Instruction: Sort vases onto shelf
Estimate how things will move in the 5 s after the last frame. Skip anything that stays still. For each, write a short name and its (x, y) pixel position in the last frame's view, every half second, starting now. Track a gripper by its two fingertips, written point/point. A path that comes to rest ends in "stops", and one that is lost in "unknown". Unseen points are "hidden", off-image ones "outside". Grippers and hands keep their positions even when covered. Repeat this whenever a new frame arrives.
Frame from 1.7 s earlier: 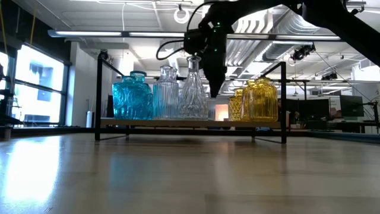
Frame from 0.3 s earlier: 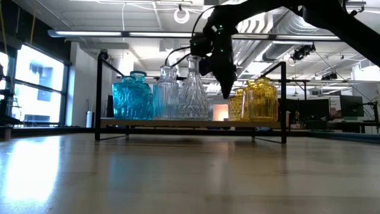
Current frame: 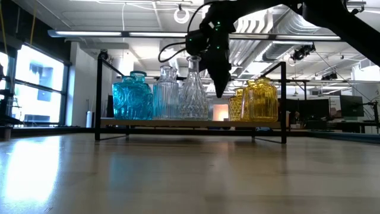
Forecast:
robot's right gripper: (220, 96)/(220, 96) (221, 94)/(221, 94) (215, 99)/(215, 99) (215, 103)/(215, 103) (214, 104)/(214, 104) (211, 104)/(211, 104) (205, 104)/(205, 104) (208, 104)/(208, 104) (211, 91)/(211, 91) (228, 37)/(228, 37) outside

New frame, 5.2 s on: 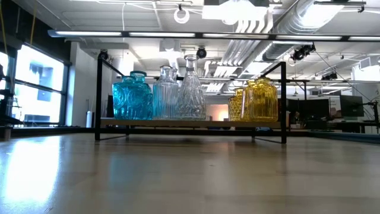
robot's right gripper: outside (185, 37)/(185, 37) (185, 96)/(185, 96) (184, 102)/(184, 102) (184, 104)/(184, 104) (183, 106)/(183, 106) (182, 106)/(182, 106) (159, 47)/(159, 47) outside outside outside

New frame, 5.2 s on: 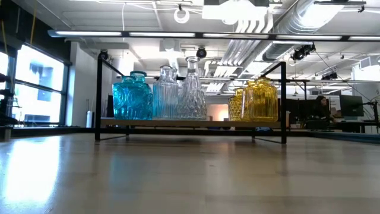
robot's left gripper: (2, 18)/outside (70, 44)/(71, 38) (78, 40)/(78, 33) (78, 35)/(80, 26) (83, 19)/(83, 9) (82, 17)/(82, 7) (77, 39)/(78, 31) (74, 49)/(75, 42) (74, 38)/(71, 29) (103, 66)/(102, 60) (108, 69)/(108, 64)
robot's right gripper: outside outside outside outside outside outside outside (318, 37)/(318, 37) (312, 47)/(312, 47) (312, 48)/(312, 48) (299, 53)/(299, 53)

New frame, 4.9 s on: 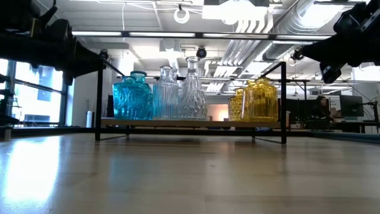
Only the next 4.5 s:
robot's left gripper: (108, 69)/(108, 64) (107, 69)/(108, 65) (95, 88)/(98, 86) (96, 88)/(98, 85) (96, 87)/(98, 84) (96, 86)/(98, 83) stops

